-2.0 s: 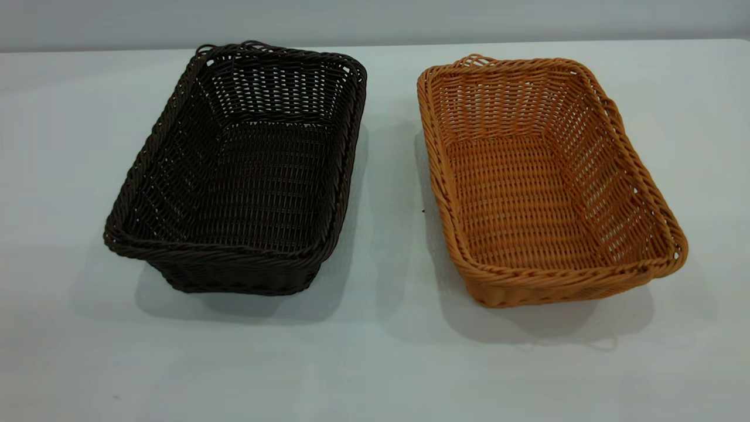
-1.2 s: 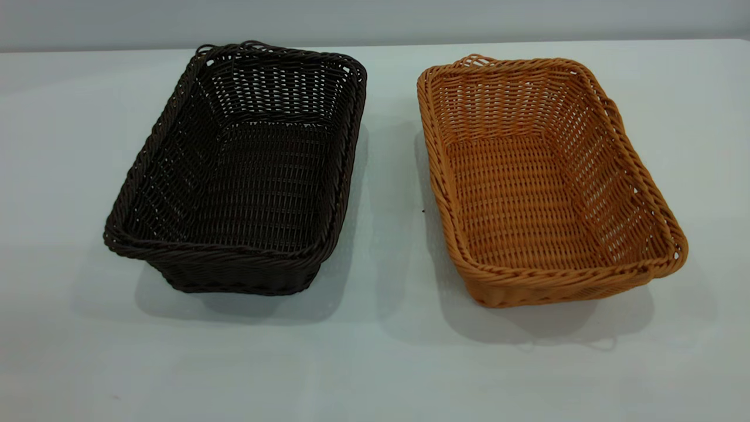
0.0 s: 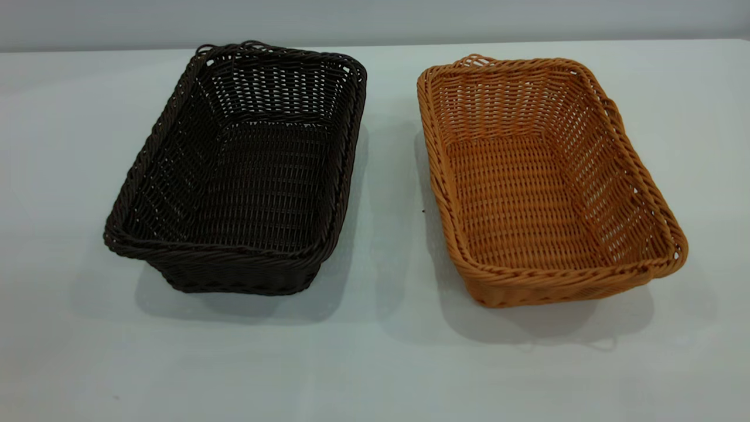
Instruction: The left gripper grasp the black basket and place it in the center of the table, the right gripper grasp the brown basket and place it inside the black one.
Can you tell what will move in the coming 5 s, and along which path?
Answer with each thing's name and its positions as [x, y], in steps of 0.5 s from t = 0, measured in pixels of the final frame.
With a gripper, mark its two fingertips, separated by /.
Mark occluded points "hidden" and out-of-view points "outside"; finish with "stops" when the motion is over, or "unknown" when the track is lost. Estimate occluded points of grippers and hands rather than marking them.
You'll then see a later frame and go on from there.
black wicker basket: [241, 169] [241, 169] [241, 169] [241, 169] [241, 169] [241, 169] [241, 169] [242, 169] [257, 167] [312, 163] [331, 170]
brown wicker basket: [543, 182] [543, 182] [542, 179] [541, 177] [540, 175] [530, 168] [519, 161] [508, 157] [512, 136] [583, 32] [601, 2]
robot's left gripper: outside outside outside outside outside [40, 60]/[95, 57] [161, 90]/[207, 92] [186, 131]/[218, 133] [191, 118]/[196, 119] [305, 54]/[308, 59] [371, 75]/[372, 82]
robot's right gripper: outside outside [666, 151]/[718, 195] [508, 202]/[535, 263] [509, 269]/[531, 316] [502, 264]/[524, 310] [489, 260]/[508, 303] [492, 268]/[503, 291] [533, 214]/[538, 226] [628, 9]/[631, 23] [619, 8]/[622, 22]

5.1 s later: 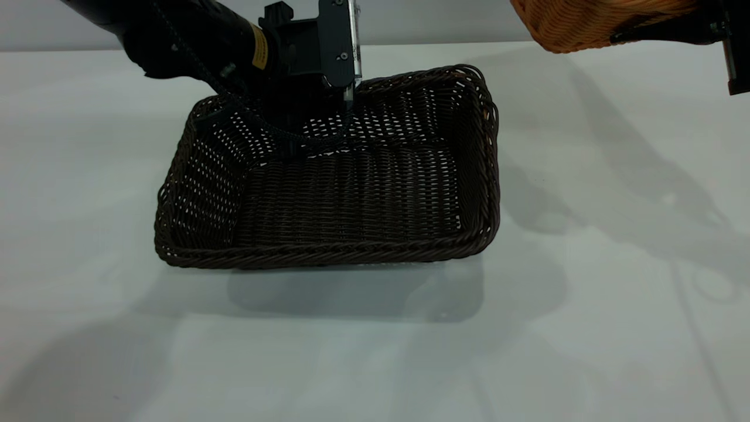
black wicker basket: [332, 172] [347, 177] [350, 178] [350, 178] [352, 179] stops
brown wicker basket: [600, 2] [600, 2] [501, 15] [382, 31] [372, 73] [363, 116] [357, 147] [360, 144] stops
robot's left gripper: [373, 73]/[374, 82] [390, 35]/[399, 76] outside outside outside outside outside outside outside outside outside
robot's right gripper: [619, 8]/[622, 22] [619, 8]/[622, 22] [617, 18]/[621, 31] [524, 54]/[535, 59] [489, 138]/[500, 140] [472, 168]/[488, 170] [446, 133]/[498, 142] [491, 81]/[543, 81] outside outside outside

